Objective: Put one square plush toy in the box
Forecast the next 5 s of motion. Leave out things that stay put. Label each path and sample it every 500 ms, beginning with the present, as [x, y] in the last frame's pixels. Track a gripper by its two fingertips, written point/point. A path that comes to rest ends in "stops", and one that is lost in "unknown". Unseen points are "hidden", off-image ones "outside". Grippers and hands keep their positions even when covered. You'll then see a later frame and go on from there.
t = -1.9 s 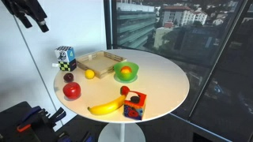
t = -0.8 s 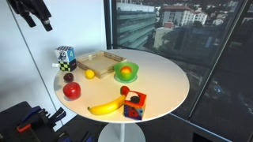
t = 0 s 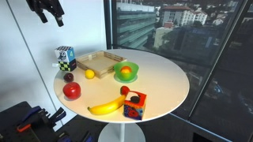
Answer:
gripper: [61, 27]/[46, 23] [64, 29]/[50, 25] [66, 35]/[53, 31] [67, 36]/[53, 34] [67, 40]/[53, 38] [67, 43]/[55, 42] [67, 44]/[55, 42] [68, 46]/[56, 44] [68, 47]/[56, 46] [69, 49]/[56, 47] [70, 49]/[58, 48]

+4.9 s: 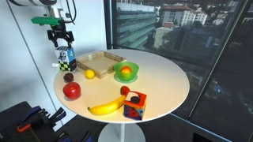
blue and white plush cube: [65, 54] [65, 54] [67, 53] [72, 51] [80, 52] [89, 57] [100, 56] [103, 57] stops
gripper: [70, 48]/[58, 48] [70, 51]/[58, 50] [69, 52]/[61, 51] [72, 49]/[68, 48] [79, 47]/[76, 46] [84, 46]/[74, 44] [84, 46]/[73, 44] [78, 48]/[67, 46] [74, 46]/[63, 44] [69, 43]/[58, 41] [64, 40]/[54, 39]

